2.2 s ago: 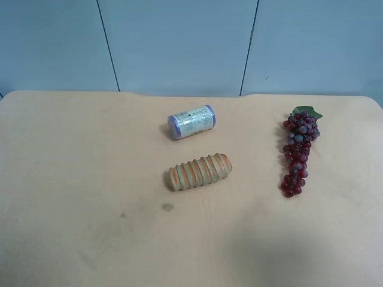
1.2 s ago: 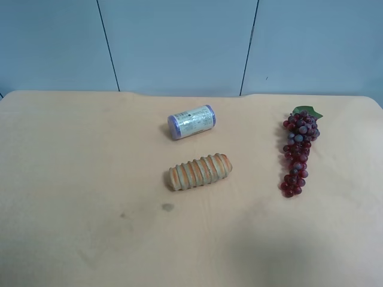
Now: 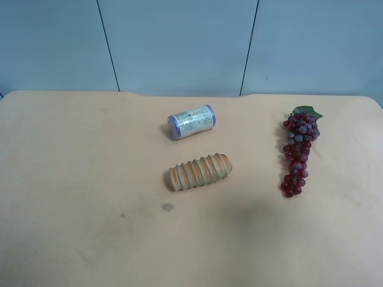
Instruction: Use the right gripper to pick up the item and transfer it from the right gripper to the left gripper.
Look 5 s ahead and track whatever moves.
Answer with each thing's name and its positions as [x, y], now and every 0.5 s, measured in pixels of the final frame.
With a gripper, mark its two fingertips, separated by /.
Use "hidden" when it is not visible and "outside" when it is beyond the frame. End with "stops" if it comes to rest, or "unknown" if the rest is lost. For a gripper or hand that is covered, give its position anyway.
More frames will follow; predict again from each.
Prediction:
bunch of purple grapes: [299, 147] [299, 147] [299, 147] [299, 147] [299, 147] [299, 147] [299, 147] [303, 144] [306, 143] [308, 139] [294, 121]
right gripper: outside [324, 114]/[382, 122] [299, 115]/[345, 124] [293, 125]/[334, 134] [287, 127]/[328, 136] [283, 128]/[323, 137] [283, 129]/[321, 138] [288, 134]/[311, 139] [292, 137]/[306, 139] [294, 133]/[307, 134] [275, 107]/[282, 112]

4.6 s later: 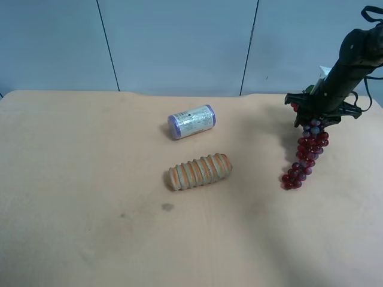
bunch of purple grapes: [309, 135] [288, 115] [255, 101] [219, 95] [212, 93] [211, 92] [209, 89] [193, 86] [169, 86] [152, 83] [151, 80]
left gripper: outside outside outside outside outside [67, 116]/[62, 123] [111, 98]/[103, 107] [147, 104]/[138, 110] [158, 98]/[152, 103] [159, 103]/[153, 103] [165, 107]/[159, 106]
right gripper: [296, 127]/[308, 129] [267, 100]/[271, 105] [228, 82]/[230, 87] [190, 77]/[190, 81] [182, 75]/[182, 79] [182, 75]/[181, 78] [179, 70]/[179, 74] [163, 64]/[162, 67] [137, 64]/[134, 66] [119, 61]/[116, 63] [115, 57]/[112, 58]

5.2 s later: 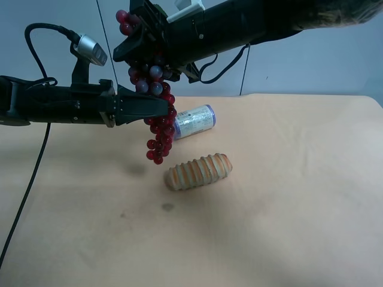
bunch of purple grapes: [153, 78] [153, 75] [150, 72] [142, 70] [143, 72] [144, 74] [146, 82] [149, 92] [153, 103] [153, 106] [153, 109]
left gripper: [168, 108]/[162, 106] [168, 97]/[162, 103] [168, 96]/[162, 103] [169, 95]/[162, 102] [168, 97]/[163, 103] [167, 100]/[164, 104] [167, 100]/[165, 105] [167, 100]/[165, 105] [168, 100]/[165, 105] [167, 100]/[165, 105] [167, 104]/[164, 108]
right gripper: [117, 55]/[114, 56] [120, 52]/[117, 53] [118, 51]/[115, 52] [109, 52]/[105, 52] [109, 54]/[106, 54] [109, 56]/[106, 56] [135, 54]/[139, 53] [174, 51]/[190, 47] [214, 48]/[241, 42] [290, 70]/[325, 62] [367, 136]/[382, 136]

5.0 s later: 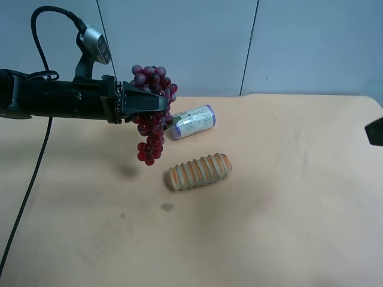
bunch of purple grapes: [153, 109] [153, 109] [153, 110] [153, 111] [153, 111] [148, 112] [106, 119] [90, 128] [101, 147] [100, 151] [97, 151]
left gripper: [167, 104]/[164, 108] [167, 104]/[164, 108] [167, 106]/[164, 109] [167, 106]/[164, 109] [167, 106]/[164, 109] [162, 107]/[160, 108] [119, 121]/[122, 116] [100, 133]/[106, 126] [107, 154]/[115, 145] [112, 148]/[111, 134] [85, 133]/[54, 118]
right gripper: [367, 136]/[382, 136] outside [370, 250]/[382, 245] outside outside outside outside outside outside outside outside

